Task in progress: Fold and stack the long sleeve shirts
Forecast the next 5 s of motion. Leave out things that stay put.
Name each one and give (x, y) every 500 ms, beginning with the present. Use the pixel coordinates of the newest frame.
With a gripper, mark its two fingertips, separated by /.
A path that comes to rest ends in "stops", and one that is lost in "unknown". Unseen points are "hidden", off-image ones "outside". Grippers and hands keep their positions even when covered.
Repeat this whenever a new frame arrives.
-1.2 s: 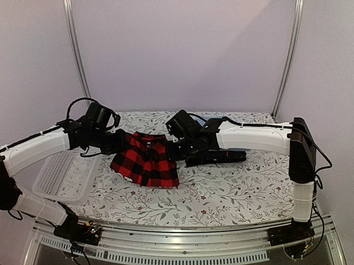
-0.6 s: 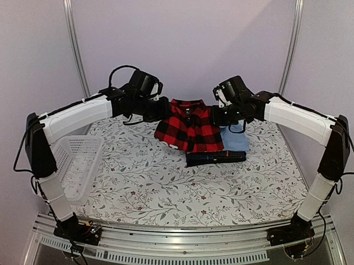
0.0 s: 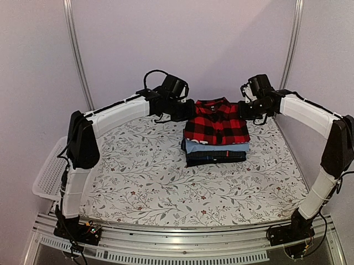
red and black plaid shirt: (216, 123) (217, 128) (216, 130) (216, 133) (216, 133) (217, 133) (219, 132) (240, 128) (257, 126) (262, 126) (263, 126)
light blue folded shirt: (216, 136) (216, 136) (216, 136) (216, 136) (216, 136) (217, 136) (219, 136) (239, 133) (254, 131) (261, 130) (261, 130)
dark navy plaid folded shirt: (215, 145) (215, 145) (215, 145) (215, 145) (215, 145) (216, 145) (218, 145) (237, 141) (253, 138) (258, 138) (259, 137)
robot's left gripper: (195, 116)/(196, 116) (194, 126)/(197, 125) (177, 136)/(189, 134) (144, 117)/(164, 111) (124, 116)/(143, 110) (125, 124)/(144, 118) (126, 124)/(145, 118) (128, 126)/(146, 120) stops
robot's right gripper: (239, 115)/(240, 115) (240, 122)/(245, 123) (236, 117)/(248, 117) (189, 115)/(209, 113) (152, 135)/(171, 134) (155, 150)/(174, 149) (163, 146)/(181, 147) (188, 136)/(205, 140) (208, 133)/(225, 138) (213, 133)/(230, 138) (213, 134)/(229, 138)

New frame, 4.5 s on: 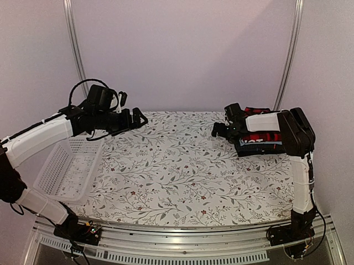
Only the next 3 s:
robot's left gripper: (129, 127)/(147, 121) (129, 127)/(147, 121) (127, 125)/(146, 120) (121, 122)/(139, 120) (117, 129)/(135, 128) stops
robot's right gripper: (214, 133)/(230, 138) (212, 133)/(229, 137) (201, 111)/(219, 114) (224, 113)/(243, 115) (246, 123)/(264, 123) stops

